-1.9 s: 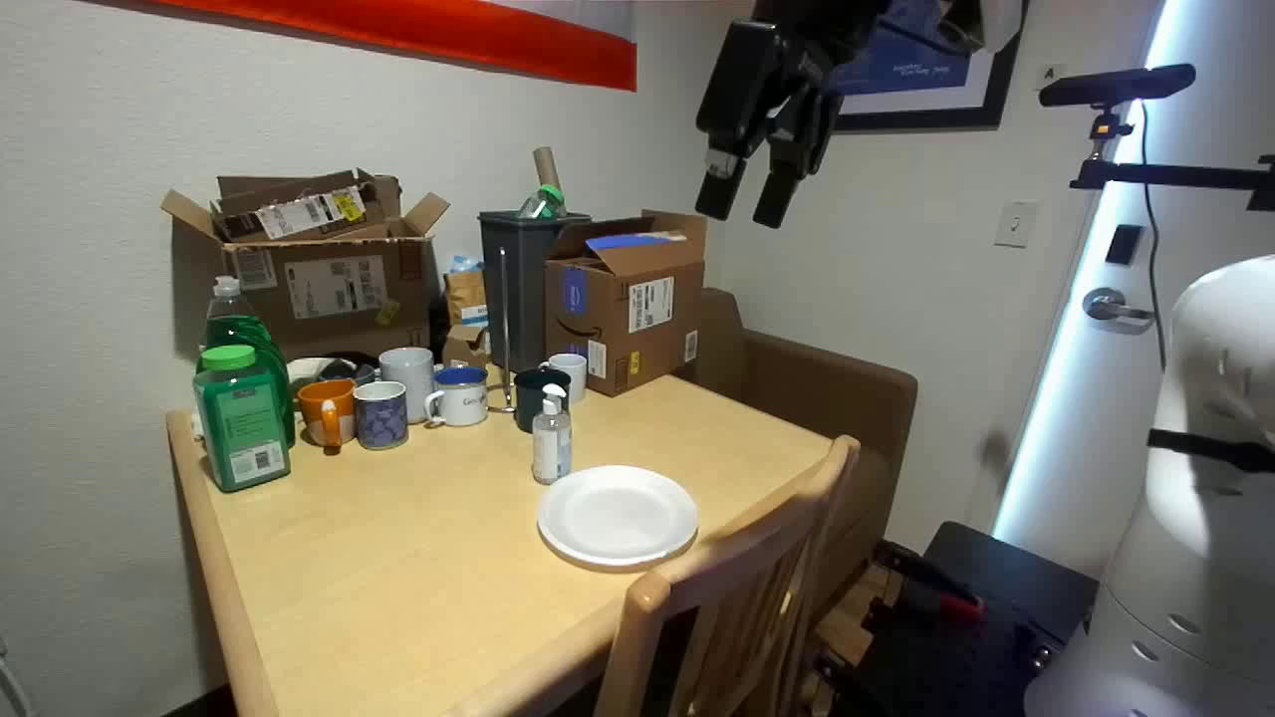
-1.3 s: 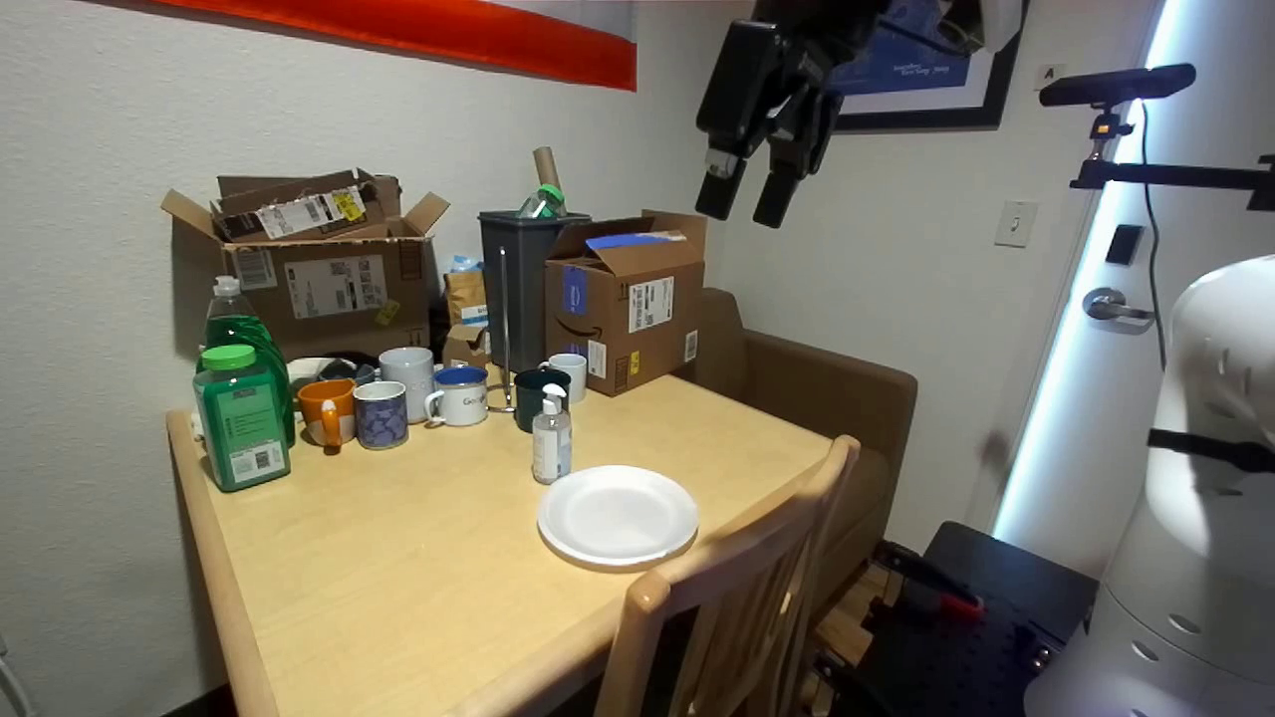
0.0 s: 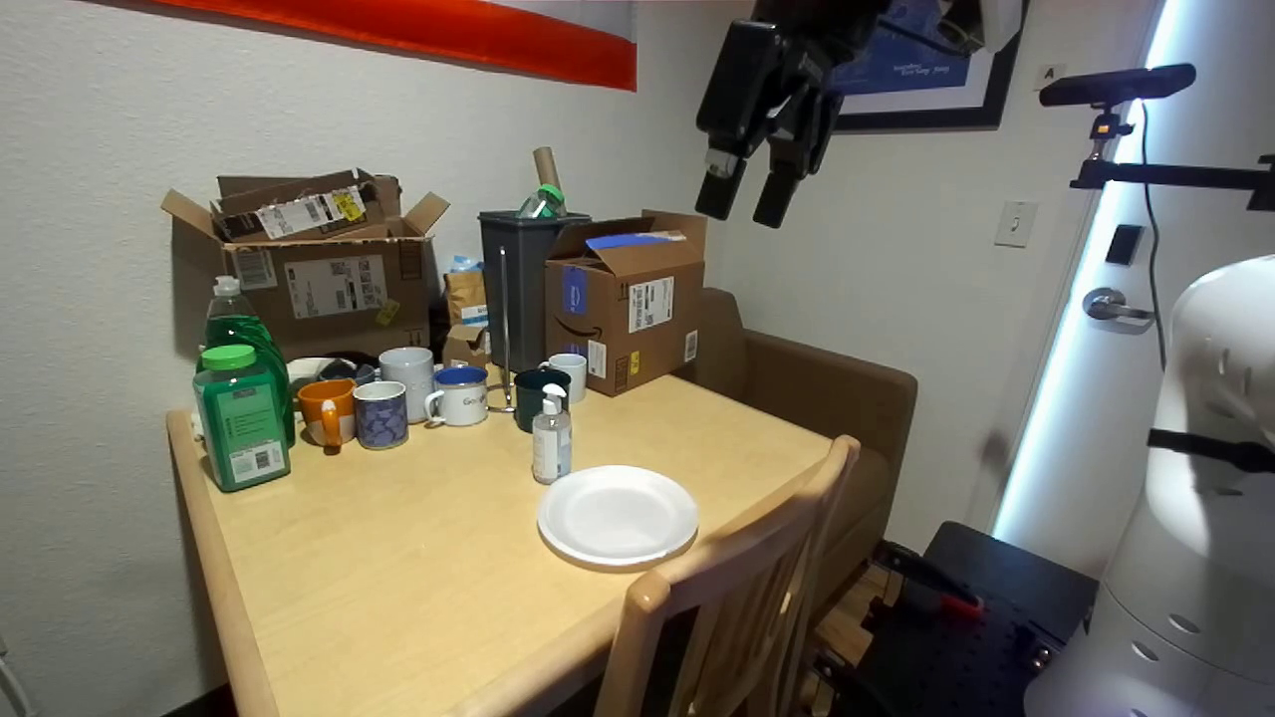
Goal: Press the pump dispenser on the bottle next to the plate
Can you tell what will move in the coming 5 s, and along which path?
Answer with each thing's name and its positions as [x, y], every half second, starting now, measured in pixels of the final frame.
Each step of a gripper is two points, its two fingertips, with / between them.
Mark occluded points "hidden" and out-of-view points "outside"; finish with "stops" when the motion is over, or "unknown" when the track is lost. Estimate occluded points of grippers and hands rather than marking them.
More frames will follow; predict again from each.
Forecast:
gripper: [759, 223]/[710, 214] [755, 217]/[706, 206] [725, 189]/[674, 170] [685, 179]/[632, 157] [645, 175]/[603, 158] [601, 173]/[591, 169] [587, 181]/[587, 181] [575, 182]/[574, 182] [559, 197]/[559, 197] [568, 219]/[568, 219] [568, 240]/[567, 240]

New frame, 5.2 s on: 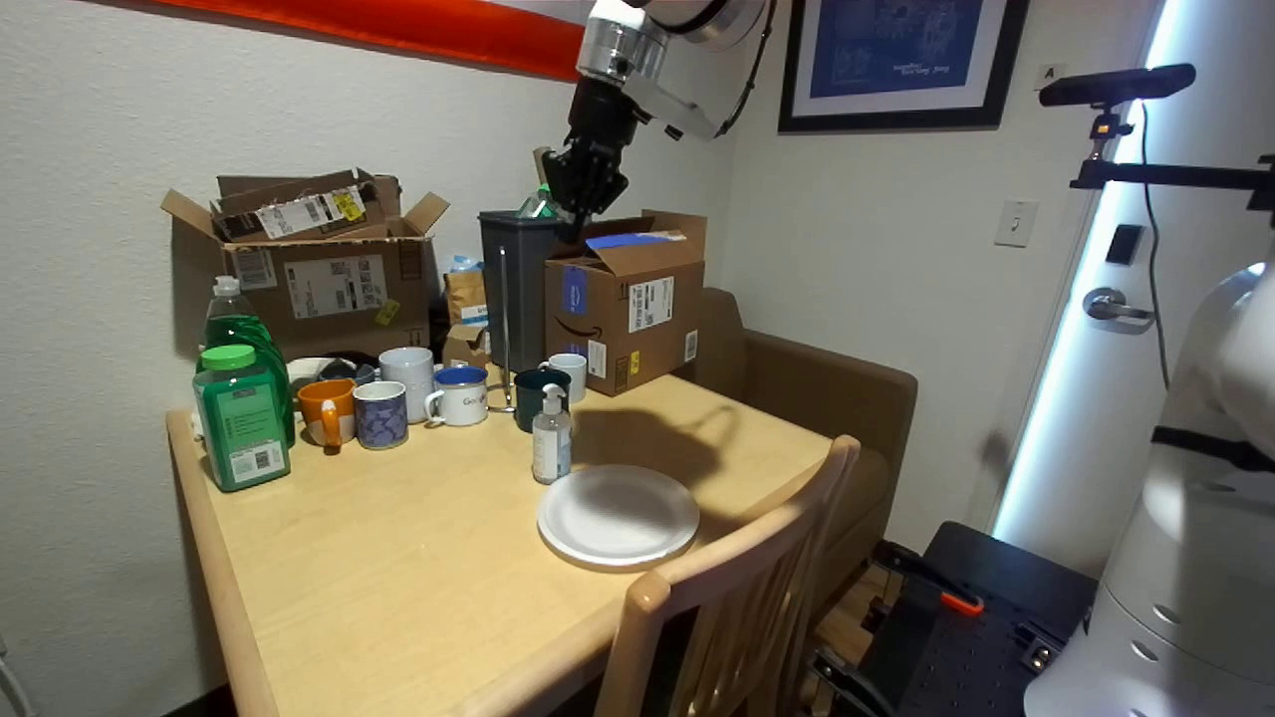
gripper: [567, 242]/[566, 242] [567, 243]/[566, 243] [568, 253]/[568, 253] [566, 275]/[565, 275] [564, 291]/[563, 291] [564, 309]/[564, 309] [574, 334]/[574, 334] [569, 322]/[569, 322] [559, 325]/[559, 325] [559, 340]/[559, 340] [562, 348]/[562, 348]

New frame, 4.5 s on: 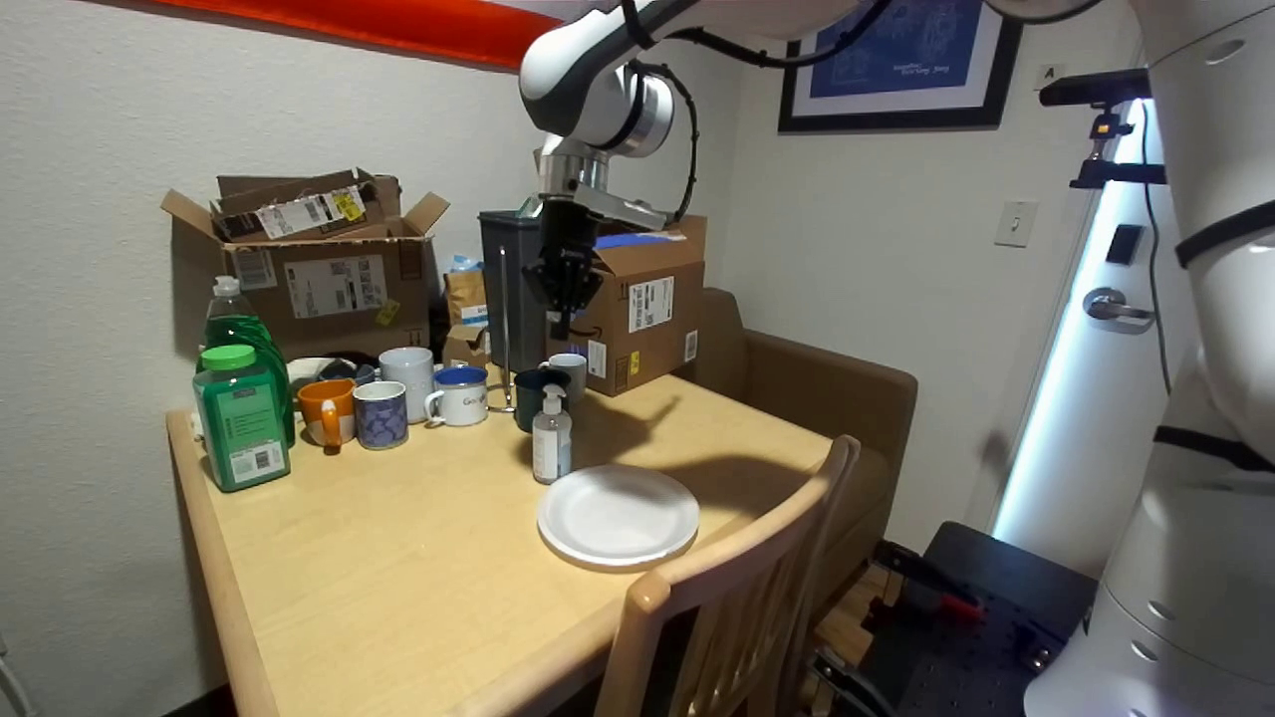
gripper: [559, 339]/[559, 339] [562, 347]/[562, 347] [560, 358]/[560, 358] [553, 359]/[553, 359] [561, 361]/[561, 361] [570, 361]/[569, 361] [559, 368]/[559, 368] [558, 370]/[558, 370] [556, 381]/[556, 381] [555, 387]/[554, 388] [547, 389]/[547, 389]

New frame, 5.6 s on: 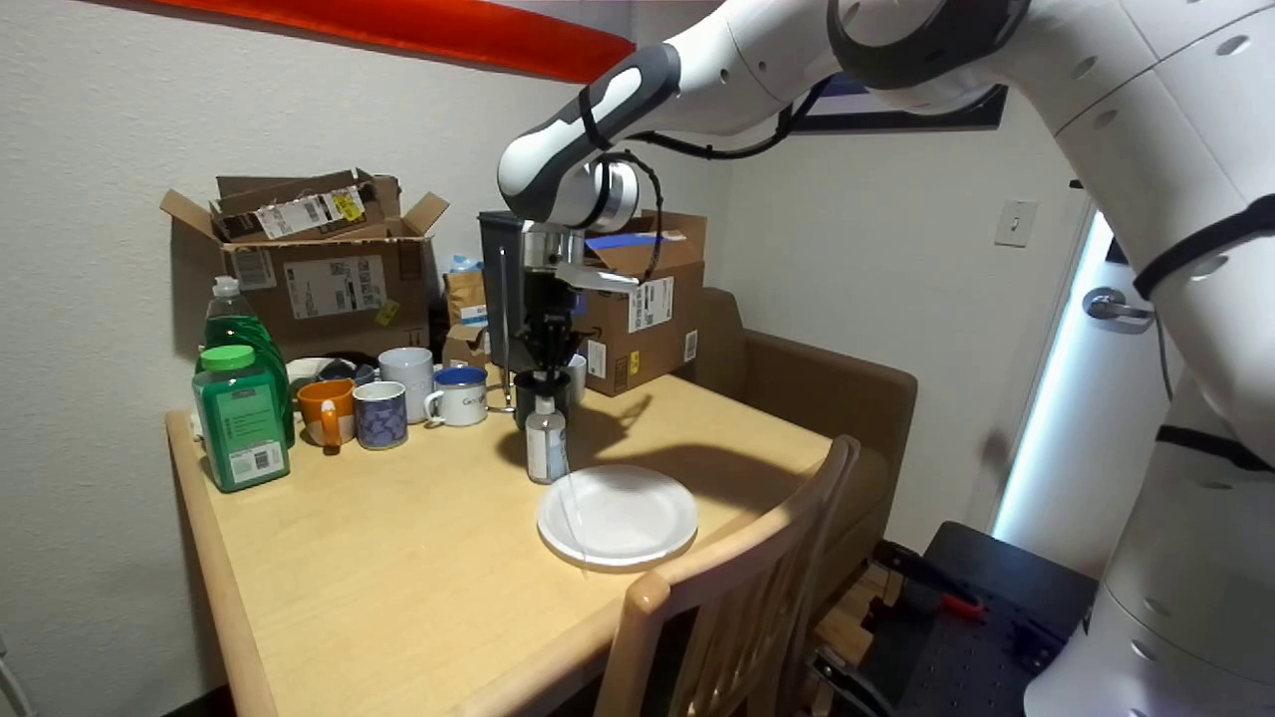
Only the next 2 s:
gripper: [546, 396]/[545, 396] [541, 396]/[541, 396] [534, 377]/[533, 377] [534, 343]/[534, 343] [543, 305]/[543, 305]

